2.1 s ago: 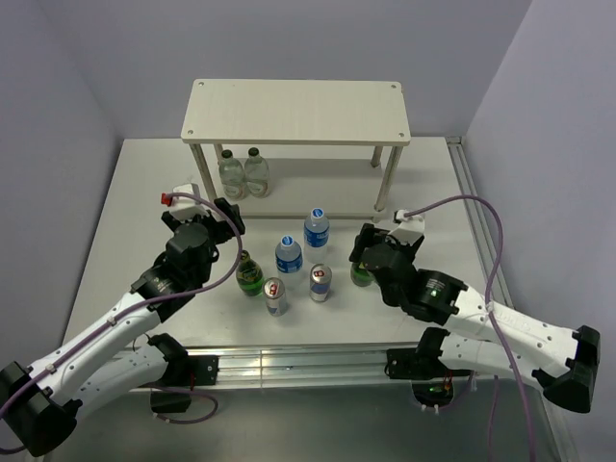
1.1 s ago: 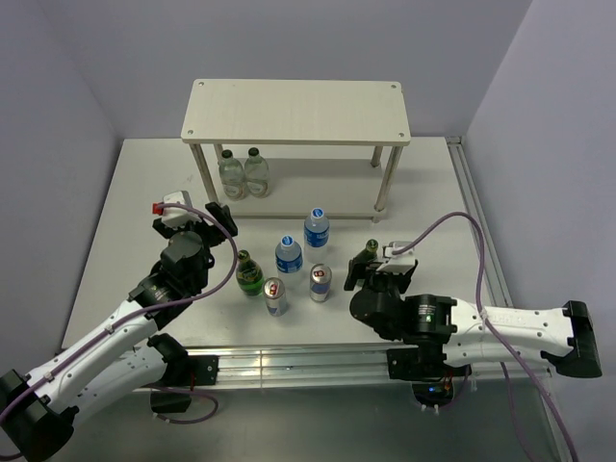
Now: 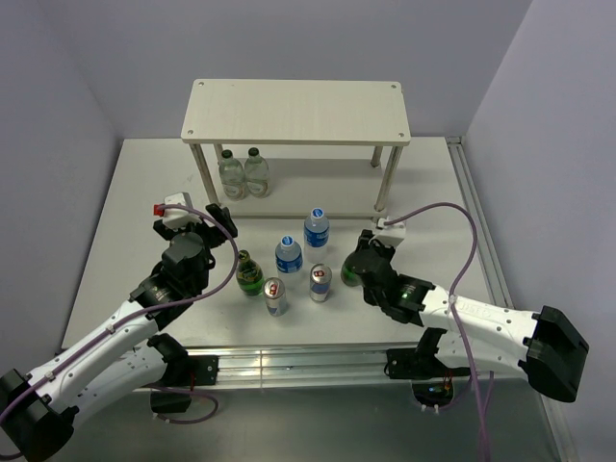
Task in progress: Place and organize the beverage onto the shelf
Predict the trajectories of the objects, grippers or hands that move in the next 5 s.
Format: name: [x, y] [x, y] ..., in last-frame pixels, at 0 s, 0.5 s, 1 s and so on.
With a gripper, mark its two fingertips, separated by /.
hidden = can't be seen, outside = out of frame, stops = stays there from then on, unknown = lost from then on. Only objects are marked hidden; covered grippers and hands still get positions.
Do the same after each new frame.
green glass bottle with red label: [358, 265] [364, 229] [371, 162] [372, 88] [373, 84] [373, 87] [372, 89] [379, 101] [379, 99] [378, 96] [375, 90]
robot's right gripper: [361, 237]/[372, 239] [362, 230]/[373, 231] [373, 123]/[389, 124] [370, 40]/[387, 41] [366, 48]/[381, 49] [367, 47]/[382, 49] [354, 62]/[391, 66] [388, 92]/[427, 103] [382, 124]/[393, 126] [376, 123]/[384, 124] [362, 127]/[400, 134]

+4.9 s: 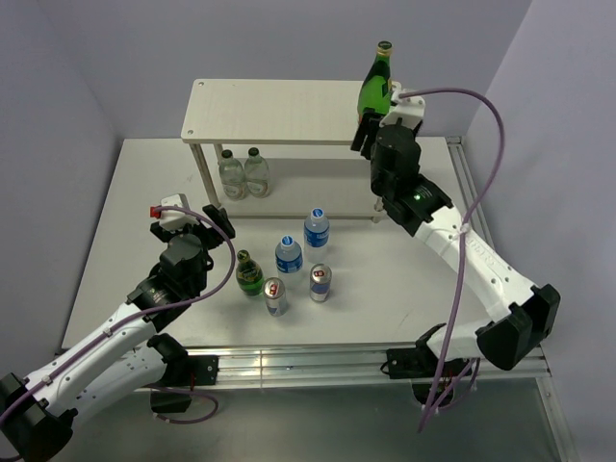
green Perrier bottle with yellow logo: [248, 274] [248, 274] [248, 274] [248, 274] [248, 274] [248, 274] [251, 261] [268, 173] [327, 93] [338, 90] [339, 90]
robot's left gripper: [189, 220]/[223, 209] [188, 220]/[222, 209] [162, 229]/[193, 208] stops
robot's right gripper: [363, 124]/[392, 129] [310, 188]/[348, 183] [238, 278]/[269, 258] [224, 281]/[254, 261] [227, 258]/[256, 243] [234, 257]/[251, 248] [240, 254]/[250, 249] [256, 155]/[269, 151] [332, 52]/[348, 52] [335, 56]/[350, 56] [338, 56]/[352, 57]

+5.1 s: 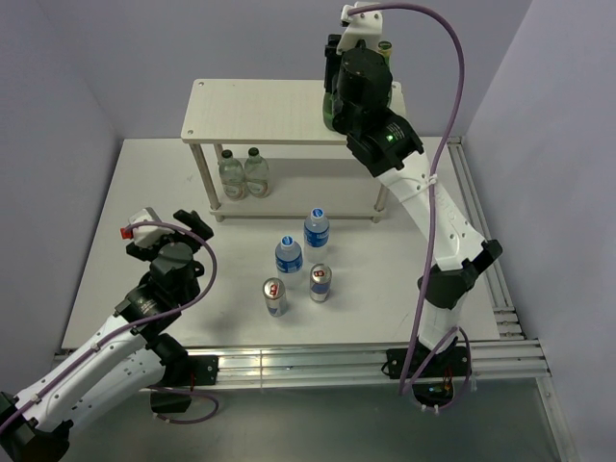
green Perrier bottle with yellow logo: [339, 90] [335, 85] [335, 85] [335, 85] [335, 85] [335, 85] [335, 85] [335, 85] [335, 84] [334, 82] [334, 79]
blue-label plastic bottle: [316, 236] [316, 236] [316, 236] [316, 236] [316, 235] [319, 234] [330, 223] [352, 198] [357, 185] [354, 183] [355, 179]
robot's right gripper: [337, 56]/[352, 56] [327, 50]/[359, 52] [319, 87]/[357, 88] [315, 173]/[350, 171] [303, 213]/[332, 210] [315, 204]/[327, 205] [325, 202]/[337, 202] [350, 164]/[363, 165] [354, 155]/[366, 157] [357, 151]/[369, 154] [358, 145]/[370, 149]

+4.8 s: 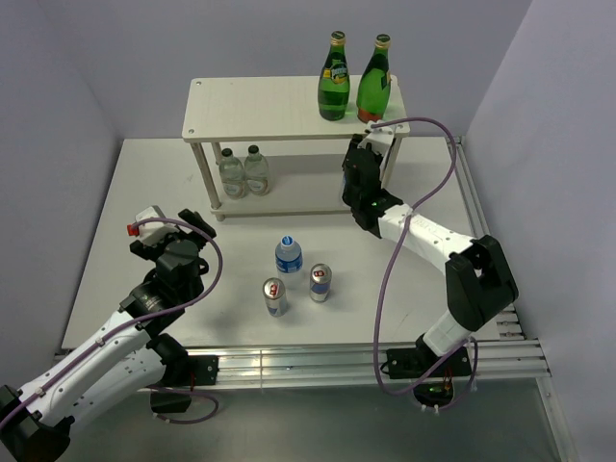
blue-label plastic bottle: [289, 262] [289, 262] [289, 262] [289, 262] [289, 262] [289, 262] [289, 262] [289, 262] [289, 262] [307, 227] [335, 188]
robot's right gripper: [358, 146]/[370, 150] [359, 144]/[370, 148] [359, 143]/[370, 146] [345, 139]/[377, 149] [343, 142]/[377, 153] [296, 203]/[332, 203] [274, 256]/[309, 250] [270, 260]/[303, 254] [281, 256]/[299, 253] [299, 212]/[319, 211] [328, 172]/[347, 176]

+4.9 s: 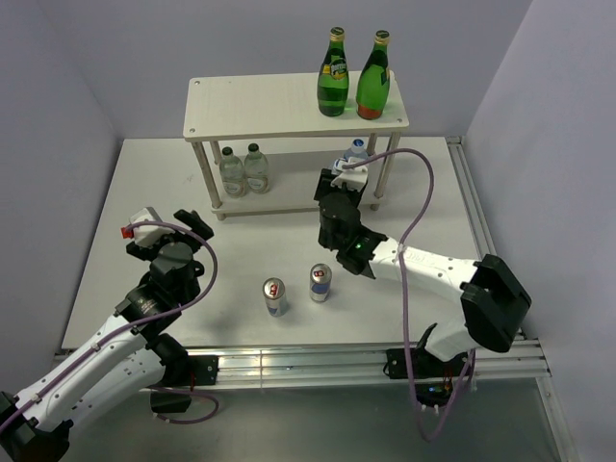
blue-label plastic bottle: [336, 189] [331, 183] [330, 178] [331, 170] [333, 165] stops
silver and blue Red Bull can: [321, 283] [321, 283] [321, 283] [321, 283] [321, 283] [321, 283] [321, 283] [321, 283] [321, 283] [321, 283] [326, 272]
robot's left gripper: [162, 232]/[193, 211] [163, 232]/[194, 212] [163, 232]/[195, 212] [164, 232]/[195, 212] [164, 232]/[196, 212] [181, 230]/[214, 215] [248, 250]/[280, 257] [258, 285]/[291, 295] [261, 287]/[293, 294] [264, 277]/[287, 279] [262, 275]/[282, 277]
robot's right gripper: [328, 173]/[348, 177] [325, 170]/[343, 173] [328, 165]/[346, 169] [322, 161]/[346, 166] [318, 151]/[348, 159] [318, 163]/[353, 172] [318, 242]/[353, 242] [323, 290]/[357, 286] [310, 291]/[344, 287] [306, 283]/[333, 280] [313, 280]/[334, 278]

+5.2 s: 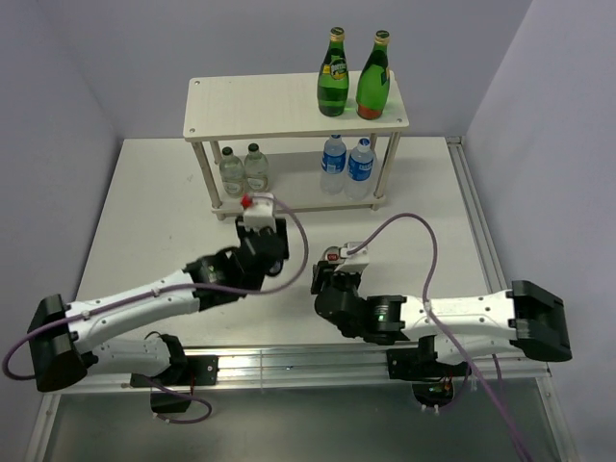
silver and blue Red Bull can: hidden [225, 100] [211, 90] hidden [208, 89] stops
silver and blue Red Bull can: [329, 266] [344, 253] [354, 234] [329, 178] [280, 130] [251, 92] [254, 94] [250, 93] [244, 90] stops
robot's left gripper: [262, 230]/[284, 232] [212, 88]/[238, 85] [199, 78]/[222, 76] [195, 98]/[233, 97] [169, 119]/[211, 114] [166, 166]/[207, 161] [170, 172]/[210, 169] [169, 175]/[208, 171] [169, 177]/[208, 173] [171, 178]/[210, 174] [153, 161]/[195, 159]
robot's right gripper: [315, 266]/[336, 264] [330, 252]/[352, 251] [340, 236]/[363, 234] [311, 171]/[338, 168] [260, 130]/[288, 124] [232, 88]/[259, 84] [237, 99]/[262, 95] [228, 99]/[267, 94] [237, 122]/[275, 116] [263, 160]/[306, 154] [408, 183]/[437, 173]

